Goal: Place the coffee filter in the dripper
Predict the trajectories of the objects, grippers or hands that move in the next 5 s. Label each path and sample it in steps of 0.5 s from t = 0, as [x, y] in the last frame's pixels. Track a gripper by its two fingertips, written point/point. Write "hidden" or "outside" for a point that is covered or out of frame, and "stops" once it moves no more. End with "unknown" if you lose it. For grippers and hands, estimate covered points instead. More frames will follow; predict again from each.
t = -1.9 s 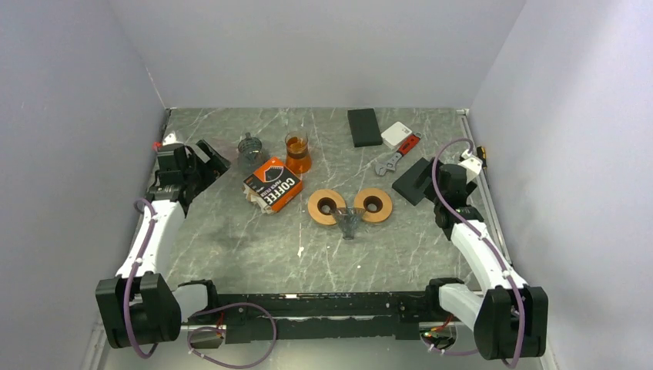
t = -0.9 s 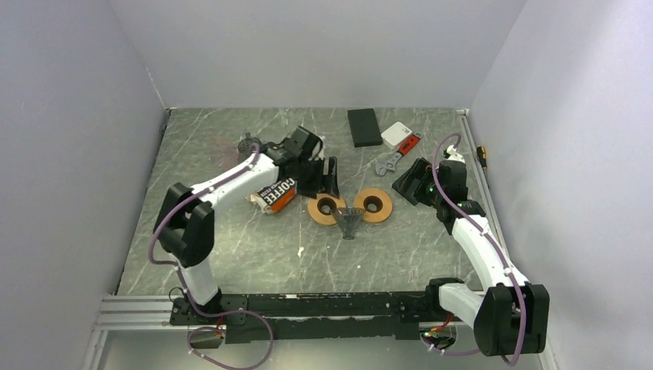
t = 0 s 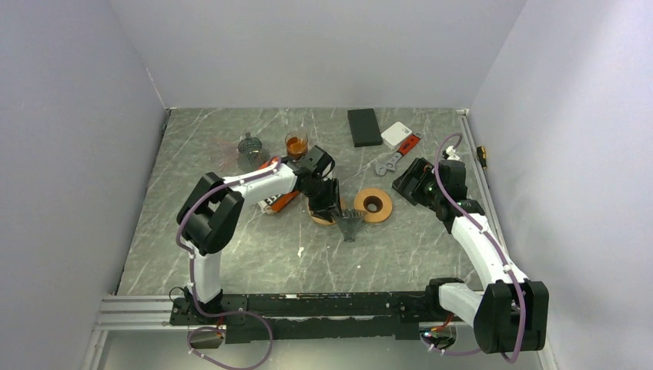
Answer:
ribbed glass dripper cone: [350, 223] [353, 222] [291, 147] [248, 150] [246, 164] [254, 167] [273, 163] [300, 157] [302, 157] [313, 154] [315, 151]
amber glass carafe: [298, 153] [298, 153] [298, 153] [298, 153] [298, 153] [296, 156] [320, 156] [343, 173] stops
robot's left gripper: [333, 220]/[343, 218] [339, 210]/[341, 210] [276, 145]/[277, 144] [231, 149]/[232, 148] [230, 162]/[231, 162] [237, 163]/[238, 162] [248, 159]/[249, 159] [287, 151]/[288, 151] [287, 149]/[288, 149] [297, 149]/[298, 149] [308, 142]/[309, 142]
robot's right gripper: [396, 182]/[418, 195] [396, 172]/[418, 185] [375, 155]/[394, 168] [313, 136]/[330, 143] [304, 140]/[314, 144] [314, 144]/[314, 144] [336, 141]/[336, 141] [358, 160]/[359, 160] [354, 161]/[373, 162] [370, 156]/[394, 163] [373, 154]/[398, 162]

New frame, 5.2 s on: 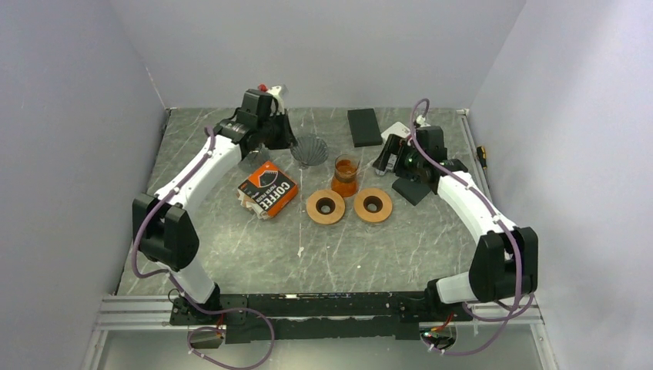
ribbed glass dripper cone: [309, 150] [298, 155] [303, 163] [304, 165] [302, 170] stops
wooden ring holder: [372, 205] [373, 205] [373, 204] [375, 204] [382, 187] [386, 167] [374, 155] [351, 151] [345, 155] [346, 158] [347, 161]
robot's left gripper: [295, 143]/[296, 143] [287, 149]/[288, 149] [290, 158]/[291, 158] [288, 160]/[295, 158] [280, 155]/[299, 150] [277, 137]/[300, 132] [292, 150]/[310, 143] [269, 142]/[292, 137] [264, 147]/[287, 141] [266, 151]/[289, 144] [269, 153]/[291, 146]
robot's right gripper: [375, 165]/[400, 173] [377, 200]/[401, 209] [382, 204]/[392, 208] [383, 204]/[394, 207] [392, 190]/[404, 193] [397, 166]/[409, 169] [384, 154]/[396, 156] [358, 149]/[370, 150] [354, 153]/[366, 153] [355, 159]/[367, 159] [354, 159]/[368, 159]

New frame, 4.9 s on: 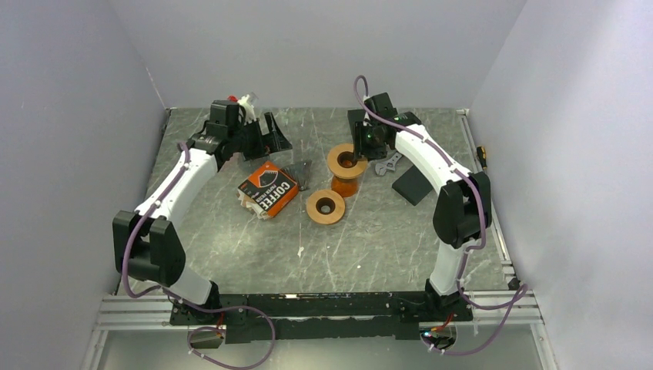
ribbed glass dripper cone: [301, 174] [301, 174] [301, 174] [301, 174] [301, 174] [301, 175] [302, 177] [298, 174] [292, 157] [297, 128] [315, 135]
robot's left gripper: [269, 153]/[291, 146] [276, 159]/[296, 152] [287, 163]/[305, 156] [302, 161]/[316, 155] [289, 149]/[305, 149] [294, 163]/[306, 165] [298, 170]/[305, 171] [301, 169]/[303, 170] [296, 154]/[296, 154] [294, 135]/[294, 135] [315, 149]/[315, 149]
robot's right gripper: [355, 159]/[368, 159] [356, 150]/[380, 152] [365, 146]/[385, 154] [361, 152]/[376, 161] [361, 154]/[377, 163] [361, 155]/[378, 164] [362, 155]/[379, 163] [363, 153]/[380, 161] [365, 148]/[382, 156] [366, 141]/[383, 149] [366, 132]/[383, 139]

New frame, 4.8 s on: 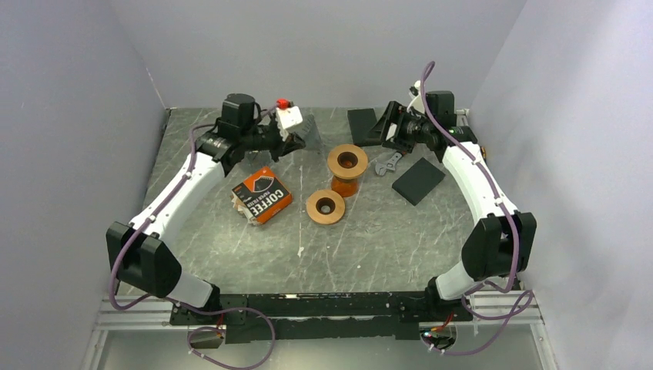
ribbed glass dripper cone: [309, 134] [329, 136] [335, 138] [336, 138] [341, 136] [349, 134] [352, 138] [350, 144] [349, 148] stops
robot's left gripper: [305, 144]/[305, 145] [326, 153]/[326, 153] [330, 155]/[330, 155] [335, 146]/[327, 165] [349, 137]/[349, 172] [299, 111]/[318, 128] [262, 134]/[285, 129] [255, 140]/[279, 136] [262, 130]/[283, 126] [268, 128]/[287, 123] [294, 142]/[309, 133]
robot's right gripper: [366, 136]/[384, 143] [359, 122]/[377, 127] [341, 131]/[356, 131] [348, 138]/[349, 138] [358, 133]/[359, 132] [369, 131]/[370, 131] [362, 140]/[364, 140] [360, 144]/[361, 144] [360, 147]/[361, 147] [356, 148]/[364, 149] [354, 137]/[374, 142]

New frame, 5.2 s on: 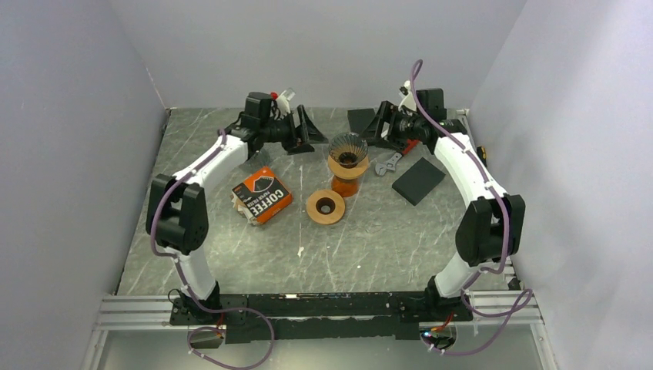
robot's left gripper: [314, 148]/[327, 140] [324, 153]/[333, 147] [327, 149]/[332, 146] [328, 148]/[332, 145] [327, 149]/[335, 144] [312, 133]/[326, 131] [265, 167]/[287, 166] [237, 201]/[255, 193] [228, 210]/[233, 201] [233, 205]/[235, 199] [234, 203]/[235, 198]

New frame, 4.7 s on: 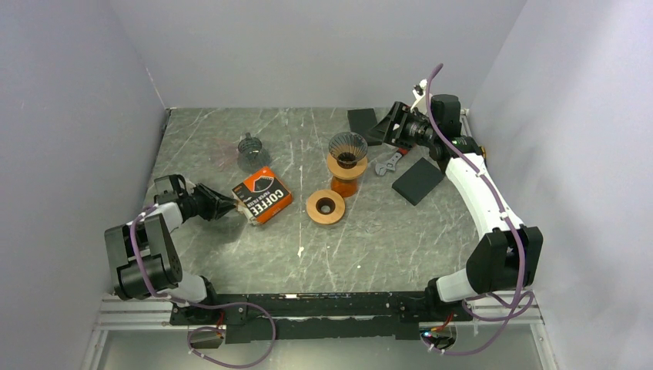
brown paper coffee filter: [252, 204] [252, 204] [253, 204] [255, 204] [255, 204] [255, 204] [251, 205] [241, 208] [238, 192] [251, 177] [279, 167]
robot's left gripper: [234, 205]/[236, 201] [233, 198]/[234, 194] [233, 200]/[235, 195] [238, 201]/[240, 197] [238, 205]/[240, 201] [239, 200]/[239, 200] [234, 203]/[234, 203] [222, 206]/[222, 206] [214, 186]/[214, 186] [238, 165]/[238, 165] [273, 156]/[273, 156]

